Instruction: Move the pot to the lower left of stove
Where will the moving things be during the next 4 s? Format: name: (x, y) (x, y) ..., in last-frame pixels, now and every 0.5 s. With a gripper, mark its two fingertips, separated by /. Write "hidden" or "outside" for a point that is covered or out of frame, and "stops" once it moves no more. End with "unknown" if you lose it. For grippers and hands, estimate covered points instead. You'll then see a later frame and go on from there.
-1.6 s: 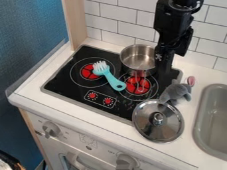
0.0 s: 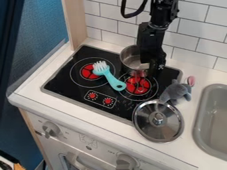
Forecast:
small steel pot: (138, 62) (137, 62) (136, 62) (132, 57) (123, 36) (84, 48) (61, 59) (64, 67) (67, 75)
black robot gripper: (153, 77)/(145, 65) (151, 77)/(145, 67) (149, 77)/(144, 68) (145, 72)/(142, 65) (136, 49)/(132, 43) (95, 60)/(91, 54) (72, 72)/(68, 65) (75, 83)/(71, 74) (78, 93)/(74, 83)

